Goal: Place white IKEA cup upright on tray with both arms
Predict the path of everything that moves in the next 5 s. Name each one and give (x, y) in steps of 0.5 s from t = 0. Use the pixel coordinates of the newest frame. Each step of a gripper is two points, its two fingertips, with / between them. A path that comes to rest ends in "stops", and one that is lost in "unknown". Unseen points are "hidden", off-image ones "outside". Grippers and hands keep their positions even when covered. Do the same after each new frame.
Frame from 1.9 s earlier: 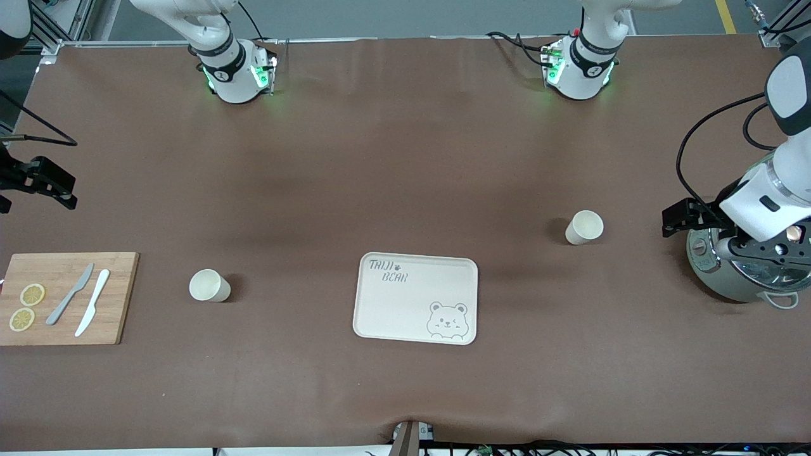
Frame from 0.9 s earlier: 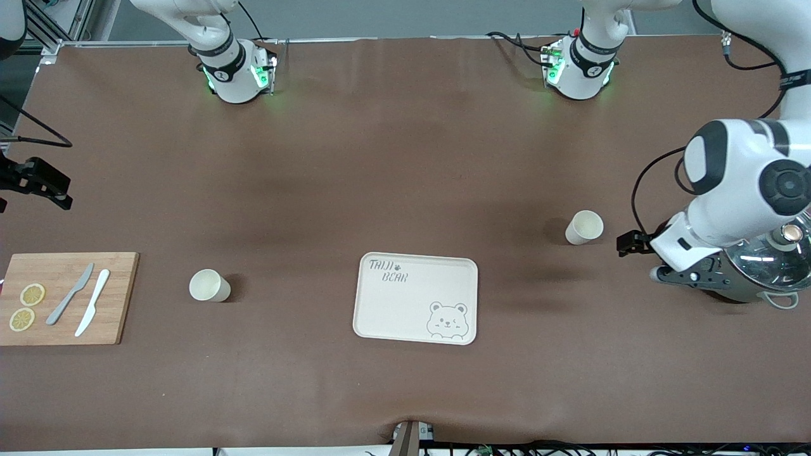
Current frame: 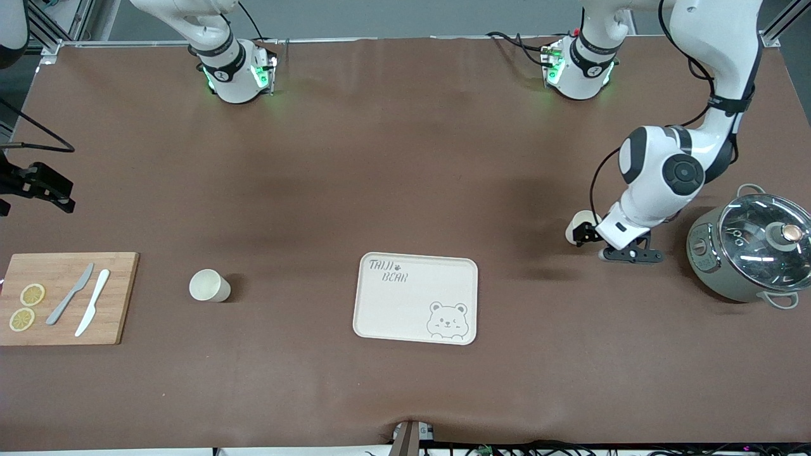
white cup: (584, 228) (584, 228) (584, 228) (584, 228) (584, 228) (584, 228) (586, 237) (538, 243) (492, 250) (474, 259) (461, 268)
robot's left gripper: (580, 244)/(614, 246) (574, 239)/(608, 240) (584, 229)/(618, 230) (587, 224)/(621, 225) (584, 225)/(617, 226) (586, 228)/(609, 228) (599, 239)/(600, 239) (547, 246)/(548, 246) (502, 248)/(503, 248) (481, 252)/(482, 252) (468, 269)/(469, 268)
robot's right gripper: (11, 212)/(71, 209) (7, 212)/(67, 209) (5, 211)/(65, 209) (46, 225)/(100, 221) (100, 276)/(142, 268) (136, 297)/(173, 289) (157, 297)/(192, 287) (164, 292)/(198, 283) (170, 291)/(203, 281) (174, 291)/(207, 282) (178, 291)/(211, 281)

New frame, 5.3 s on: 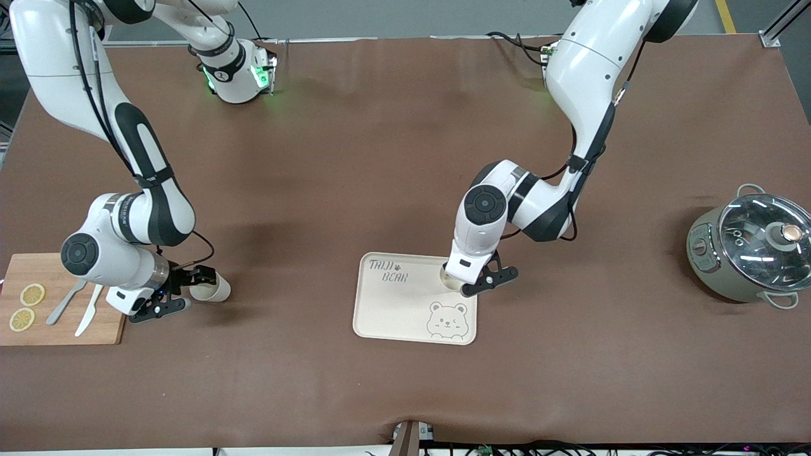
white cup: (209, 286) (209, 286) (209, 285) (208, 284) (212, 283) (277, 277) (340, 274) (375, 277) (385, 280) stops
robot's left gripper: (466, 272)/(467, 272) (465, 276)/(473, 273) (458, 280)/(489, 267) (472, 279)/(506, 263) (531, 291)/(570, 276) (595, 295)/(639, 285) (651, 262)/(700, 259) (674, 211)/(728, 209) (662, 206)/(714, 210) (661, 203)/(713, 206) (670, 204)/(722, 206)
robot's right gripper: (180, 291)/(213, 281) (182, 290)/(213, 281) (195, 288)/(205, 285) (199, 288)/(201, 288) (199, 287)/(200, 287) (262, 275)/(264, 275) (339, 273)/(340, 273) (369, 281)/(370, 282) (377, 281)/(378, 282) stops

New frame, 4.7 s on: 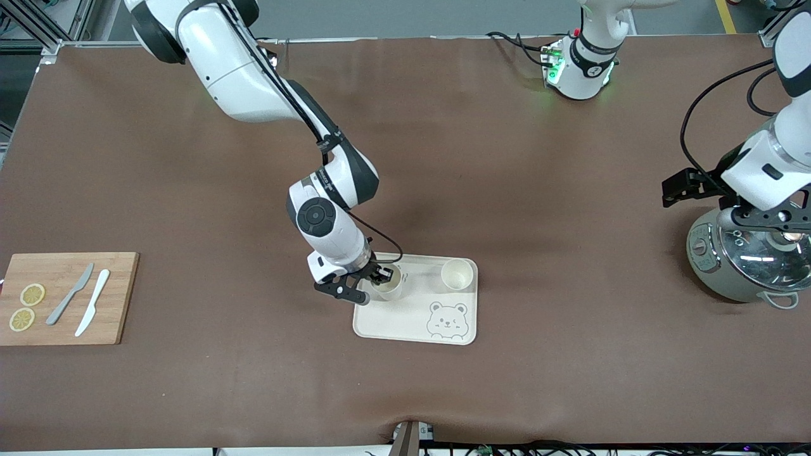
robot's left gripper: (666, 203)/(718, 205) (674, 206)/(726, 208) (685, 212)/(736, 212) (686, 216)/(738, 216) stops
robot's right gripper: (377, 281)/(378, 281) (377, 281)/(378, 281) (378, 281)/(379, 282) (367, 281)/(384, 286) (324, 270)/(360, 278) (204, 167)/(250, 170) (59, 156)/(104, 154) (50, 161)/(98, 159) (50, 152)/(101, 149) (24, 143)/(77, 143) (21, 143)/(75, 142)

